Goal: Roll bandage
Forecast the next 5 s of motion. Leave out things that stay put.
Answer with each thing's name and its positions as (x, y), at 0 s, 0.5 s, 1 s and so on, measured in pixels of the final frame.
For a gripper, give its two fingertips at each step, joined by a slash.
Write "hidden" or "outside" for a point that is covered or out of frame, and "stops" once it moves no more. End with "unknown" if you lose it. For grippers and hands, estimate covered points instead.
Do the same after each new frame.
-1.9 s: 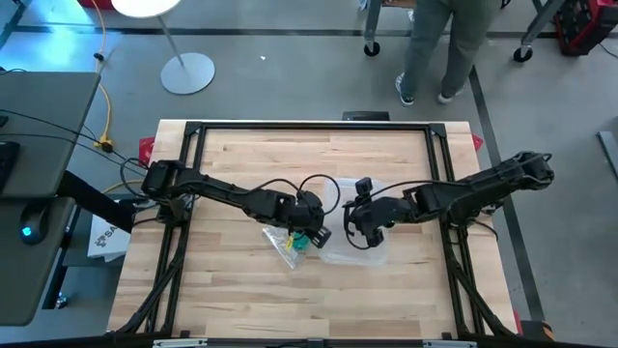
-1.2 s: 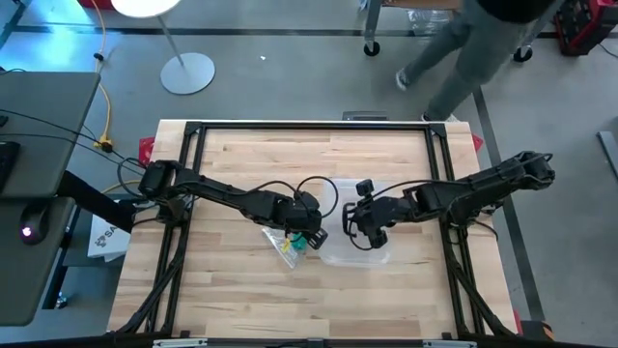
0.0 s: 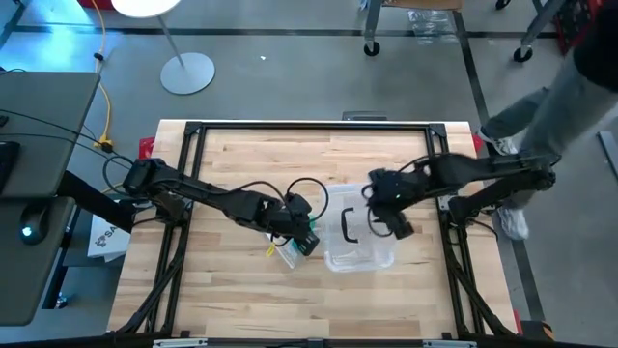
clear plastic lid with black handle: (358, 227) (355, 226) (339, 217) (301, 220) (291, 217) (299, 202) (306, 187) (309, 181) (309, 181) (306, 184) (302, 187)
green bandage in clear bag: (295, 239) (293, 239) (293, 238) (286, 238) (286, 237) (289, 232) (293, 228) (295, 227) (297, 223) (329, 213) (364, 200)
robot's left gripper: (304, 226)/(308, 231) (306, 221)/(311, 225) (293, 203)/(298, 207) (281, 207)/(286, 211) (265, 238)/(270, 242) (265, 253)/(269, 256) (272, 228)/(272, 234) (272, 229)/(267, 241) (277, 231)/(277, 233) (273, 232)/(273, 232) (348, 198)/(348, 198)
robot's right gripper: (370, 222)/(364, 208) (394, 230)/(395, 217) (370, 224)/(371, 212) (373, 224)/(373, 211) (379, 228)/(378, 215) (364, 219)/(367, 208) (360, 221)/(365, 213) (354, 233)/(359, 225) (351, 241)/(356, 235) (367, 207)/(371, 197) (409, 154)/(413, 140)

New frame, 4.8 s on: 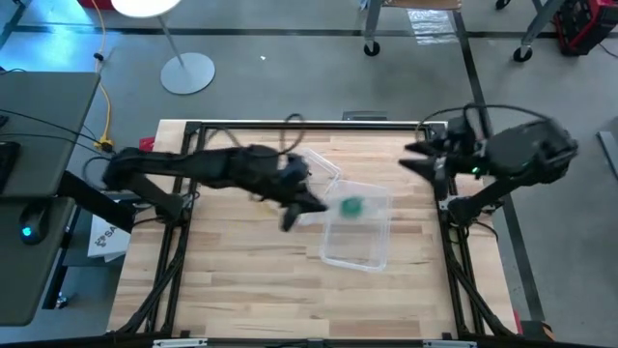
clear plastic lid with black handle: (304, 186) (302, 187) (302, 187) (302, 187) (302, 187) (302, 187) (302, 187) (292, 188) (284, 189) stops
green bandage in clear bag: (348, 207) (362, 205) (356, 229) (347, 236) stops
robot's left gripper: (319, 209)/(319, 209) (351, 206)/(351, 206) (353, 222)/(358, 227) (351, 223)/(355, 226) (293, 179)/(295, 180) (284, 169)/(290, 175) (287, 174)/(293, 182) (281, 171)/(283, 178) (280, 172)/(280, 172) (284, 172)/(285, 177) (277, 176)/(277, 185)
robot's right gripper: (395, 165)/(400, 152) (415, 154)/(419, 140) (416, 155)/(421, 140) (419, 159)/(423, 143) (428, 154)/(433, 139) (397, 155)/(405, 142) (384, 147)/(393, 136) (385, 147)/(393, 136) (385, 149)/(393, 136) (384, 143)/(393, 131) (384, 149)/(392, 139)

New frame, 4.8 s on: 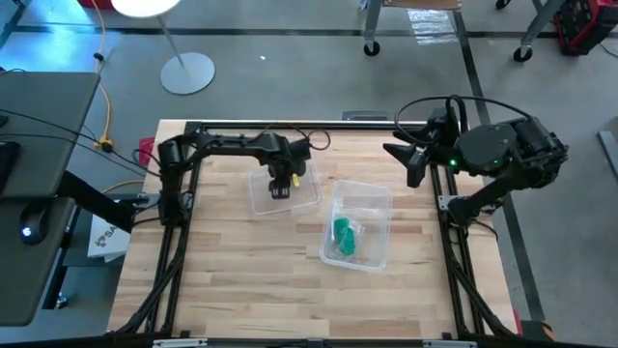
clear plastic lid with black handle: (284, 189) (288, 184) (292, 184) (286, 194) (271, 212) (261, 219) (261, 219) (261, 219) (262, 221) (272, 228) (296, 241)
clear plastic box: (356, 226) (356, 226) (356, 226) (356, 226) (356, 226) (356, 226) (364, 227) (378, 229) stops
green bandage in clear bag: (347, 236) (347, 236) (347, 236) (347, 236) (347, 236) (347, 236) (354, 237) (366, 239) stops
robot's left gripper: (281, 177)/(281, 186) (281, 176)/(281, 180) (288, 171)/(288, 171) (260, 202)/(260, 202) (244, 230)/(244, 230) (231, 206)/(231, 206) (235, 222)/(235, 222) (249, 241)/(250, 241) (238, 208)/(238, 208) (234, 228)/(234, 228) (247, 235)/(247, 235)
robot's right gripper: (384, 146)/(392, 135) (384, 150)/(392, 140) (385, 159)/(393, 147) (353, 152)/(361, 142) (290, 203)/(291, 192) (274, 236)/(273, 224) (320, 249)/(317, 238) (335, 237)/(333, 228) (269, 239)/(272, 234) (297, 237)/(298, 235) (304, 242)/(303, 240)

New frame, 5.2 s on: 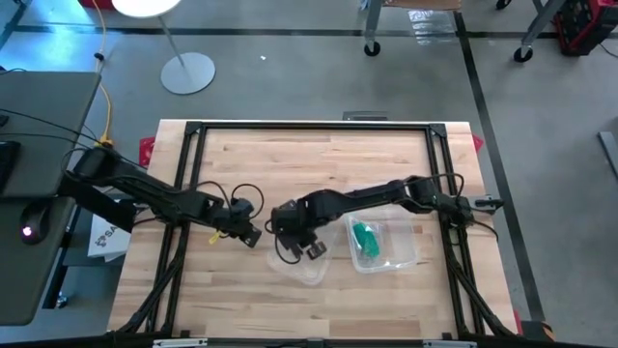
clear plastic lid with black handle: (306, 246) (306, 245) (307, 241) (307, 234) (308, 231) (304, 230) (297, 230) (290, 229) (281, 224) (275, 220) (276, 223)
robot's left gripper: (252, 235)/(252, 235) (264, 237)/(264, 237) (264, 238)/(264, 238) (263, 239)/(263, 239) (265, 240)/(265, 240) (265, 240)/(265, 240) (260, 250)/(260, 250) (256, 254)/(256, 254) (254, 255)/(254, 255) (254, 256)/(254, 256) (243, 250)/(243, 250)
robot's right gripper: (298, 242)/(294, 236) (303, 234)/(296, 224) (296, 233)/(292, 225) (304, 233)/(300, 226) (307, 229)/(302, 223) (305, 231)/(300, 226) (285, 230)/(281, 223) (281, 234)/(279, 226) (278, 225)/(280, 217) (277, 228)/(280, 220) (272, 227)/(276, 221)

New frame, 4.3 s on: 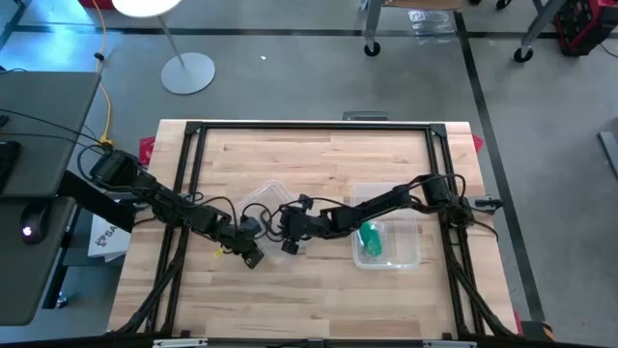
clear plastic lid with black handle: (275, 219) (276, 222) (277, 224) (276, 227) (276, 230) (279, 231) (279, 231) (279, 231) (295, 247) stops
robot's left gripper: (254, 256)/(254, 256) (246, 257)/(246, 257) (244, 240)/(244, 240) (243, 237)/(243, 237) (243, 236)/(243, 236) (240, 238)/(240, 238) (233, 240)/(233, 240) (221, 232)/(221, 232) (228, 237)/(228, 237) (254, 243)/(254, 243) (258, 245)/(258, 245)
robot's right gripper: (278, 225)/(281, 217) (273, 230)/(277, 224) (264, 230)/(268, 222) (266, 236)/(271, 228) (263, 249)/(268, 241) (266, 256)/(269, 250) (266, 232)/(274, 225) (265, 229)/(274, 223) (280, 245)/(288, 236) (283, 259)/(291, 250) (279, 258)/(288, 249)

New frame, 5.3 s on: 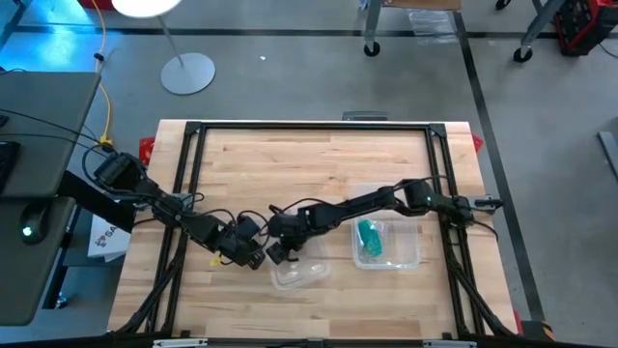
clear plastic lid with black handle: (295, 249) (296, 249) (296, 248) (295, 248) (289, 255) (281, 259) (270, 262) (262, 264) (258, 266) stops
robot's left gripper: (258, 245)/(258, 245) (256, 249)/(256, 249) (252, 249)/(252, 249) (252, 248)/(252, 248) (252, 248)/(252, 248) (247, 249)/(247, 249) (236, 245)/(236, 245) (232, 244)/(232, 244) (230, 245)/(230, 245) (236, 257)/(236, 257) (233, 257)/(233, 257)
robot's right gripper: (279, 258)/(289, 250) (279, 256)/(290, 249) (275, 253)/(287, 247) (274, 251)/(287, 247) (271, 256)/(283, 252) (264, 265)/(275, 260) (257, 267)/(267, 262) (249, 268)/(257, 261) stops

